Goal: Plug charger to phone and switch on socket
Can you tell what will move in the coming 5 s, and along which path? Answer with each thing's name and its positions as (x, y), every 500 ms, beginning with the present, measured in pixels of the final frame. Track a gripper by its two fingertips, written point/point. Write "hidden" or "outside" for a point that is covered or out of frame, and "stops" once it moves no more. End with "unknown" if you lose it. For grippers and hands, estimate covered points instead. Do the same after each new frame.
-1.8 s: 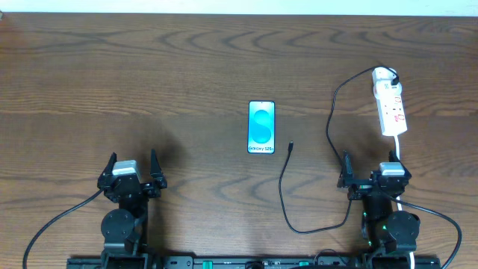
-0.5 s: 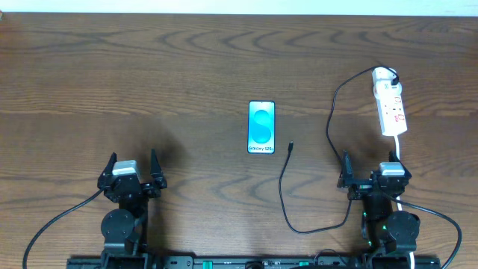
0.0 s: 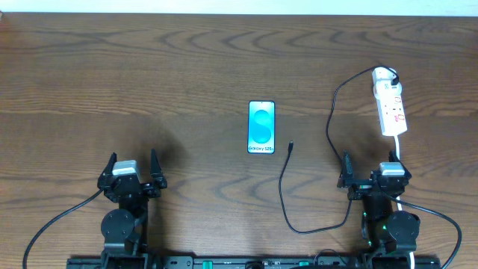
left gripper: (114, 152)/(153, 149) (125, 150)/(163, 150) (159, 128)/(180, 130) (193, 106)/(198, 110) (210, 98)/(206, 105) (236, 78)/(236, 97) (240, 81)/(252, 81) (241, 96)/(263, 96) (242, 111)/(273, 111) (243, 120)/(280, 120) (244, 122)/(282, 122)

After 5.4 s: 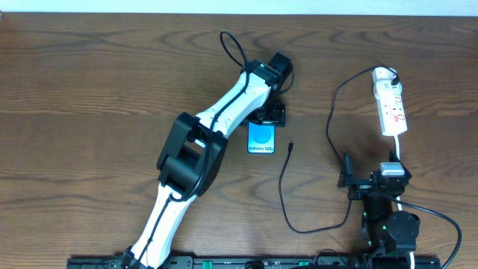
Galaxy phone with blue screen: (261, 127) (260, 127) (259, 127) (259, 127) (258, 128) (253, 130) (258, 124) (269, 109) (261, 90) (251, 81) (249, 80)
left gripper: (245, 123)/(283, 123) (245, 125)/(280, 125) (245, 124)/(276, 124) (245, 124)/(274, 124) (243, 126)/(273, 126) (239, 128)/(268, 128) (245, 126)/(273, 119) (259, 118)/(281, 98) (255, 101)/(266, 72) (248, 96)/(255, 62) (246, 95)/(252, 61)
right gripper: (347, 152)/(391, 151) (347, 152)/(391, 151) (347, 152)/(391, 151) (347, 152)/(391, 151) (347, 152)/(391, 151) (347, 152)/(391, 151) (347, 152)/(391, 151) (347, 151)/(392, 150) (330, 157)/(372, 143) (325, 158)/(365, 150) (316, 146)/(344, 139)

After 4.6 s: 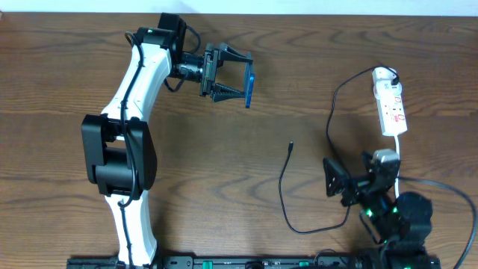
right gripper: (325, 158)/(364, 152) (314, 143)/(338, 135) (334, 152)/(338, 144) (334, 145)/(338, 137) (330, 145)/(333, 138) (323, 143)/(327, 136) (291, 119)/(295, 109) (252, 99)/(264, 87) (239, 94)/(261, 84) stops

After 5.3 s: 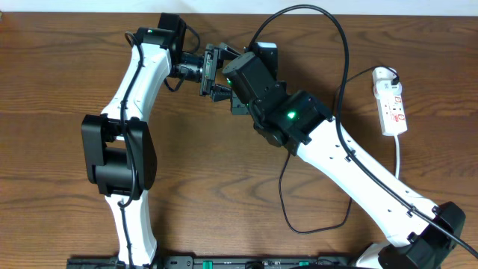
Galaxy phone with blue screen: hidden hidden hidden hidden hidden (255, 76) (256, 75) (258, 76) (249, 69) (229, 59) (217, 62)
left gripper: (246, 95)/(252, 61) (246, 95)/(252, 61) (246, 95)/(252, 61) (246, 95)/(252, 60) (247, 94)/(251, 60) (248, 91)/(250, 61) (247, 81)/(249, 68) (246, 77)/(248, 72) (240, 72)/(242, 68) (228, 63)/(231, 60) (217, 67)/(220, 64)
right gripper: (238, 90)/(260, 82) (240, 87)/(258, 81) (245, 85)/(255, 81) (246, 84)/(254, 81) (250, 82)/(256, 78) (254, 80)/(259, 74) (258, 80)/(261, 73) (258, 85)/(261, 71) (282, 93)/(289, 79) (319, 104)/(330, 101) (287, 147)/(298, 143)

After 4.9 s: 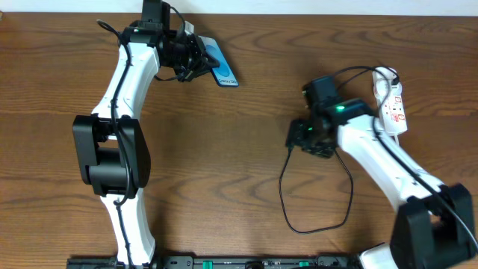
Galaxy phone with blue screen: (217, 61) (217, 64) (217, 64) (217, 63) (221, 58) (237, 42) (252, 39) (256, 32) (256, 30) (259, 30) (264, 31)
black charger cable: (334, 152) (334, 152) (334, 152) (334, 151) (334, 150) (321, 141) (313, 137) (311, 134) (308, 131) stops
left gripper: (217, 66)/(220, 64) (217, 69)/(220, 66) (217, 69)/(220, 66) (217, 68)/(220, 65) (220, 64)/(223, 61) (235, 50)/(238, 47) (249, 47)/(251, 44) (253, 39)/(255, 36) (253, 37)/(256, 34) (256, 38)/(258, 35) (261, 38)/(263, 35)
right gripper: (288, 146)/(298, 142) (284, 154)/(296, 153) (286, 153)/(294, 153) (287, 152)/(292, 152) (286, 151)/(291, 151) (270, 120)/(269, 117) (262, 107)/(259, 104) (261, 103)/(259, 100) (261, 95)/(258, 92) stops

